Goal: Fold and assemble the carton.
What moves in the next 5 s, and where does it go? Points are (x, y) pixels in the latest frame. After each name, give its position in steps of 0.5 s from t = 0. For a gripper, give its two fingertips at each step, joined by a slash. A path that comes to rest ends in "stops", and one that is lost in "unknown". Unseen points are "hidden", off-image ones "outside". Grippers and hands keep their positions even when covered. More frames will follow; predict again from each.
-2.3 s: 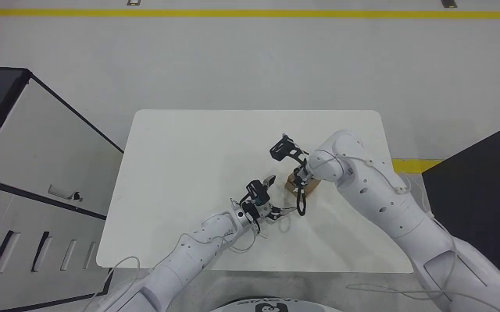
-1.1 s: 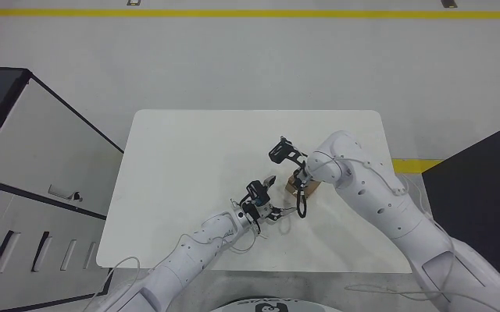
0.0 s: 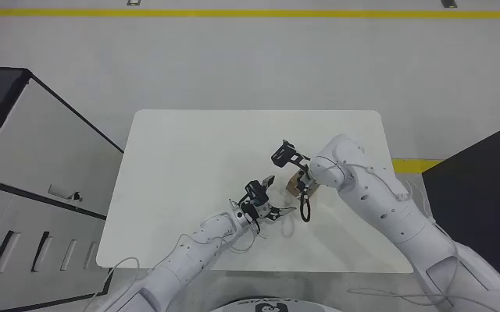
right gripper: (298, 190)/(301, 192) (299, 190)/(302, 193) (300, 189)/(302, 191) (300, 187)/(302, 189) (300, 186)/(302, 188) (300, 185)/(302, 187) (302, 183)/(304, 185) (302, 179)/(304, 181) stops

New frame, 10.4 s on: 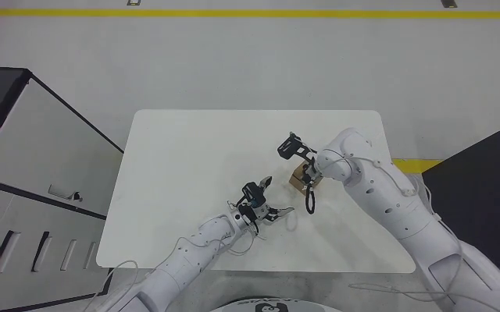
left gripper: (271, 176)/(294, 208) (271, 176)/(294, 208) (271, 176)/(294, 209) (271, 177)/(294, 209) (270, 178)/(293, 210) (270, 177)/(292, 208) (264, 177)/(288, 209) (258, 178)/(282, 212) stops

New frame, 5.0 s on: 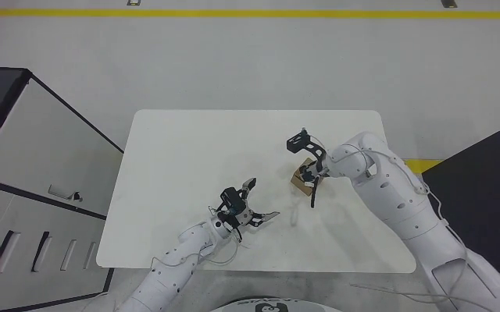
left gripper: (255, 178)/(280, 213) (255, 178)/(280, 213) (255, 177)/(282, 211) (268, 178)/(294, 212) (284, 180)/(309, 214) (284, 174)/(309, 205) (284, 167)/(309, 196) (288, 168)/(314, 197) (291, 166)/(318, 195) (293, 165)/(320, 192) (293, 166)/(320, 191)
right gripper: (305, 182)/(308, 184) (309, 167)/(310, 170) (313, 164)/(313, 167) (332, 160)/(332, 165) (355, 156)/(354, 162) (371, 152)/(369, 159) (387, 148)/(384, 155) stops

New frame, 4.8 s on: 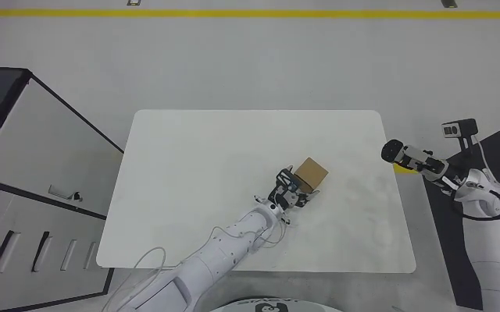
brown cardboard carton: (309, 176) (309, 176) (311, 175) (316, 170) (314, 168) (299, 172) (290, 176) (279, 168) (272, 159) (270, 153) (269, 150)
left gripper: (292, 165)/(320, 191) (295, 167)/(321, 191) (298, 167)/(321, 188) (303, 162)/(325, 184) (301, 158)/(322, 183) (286, 159)/(305, 190) (276, 161)/(293, 195) (265, 150)/(279, 188) (258, 138)/(268, 178) (256, 132)/(263, 169) (255, 128)/(259, 163)

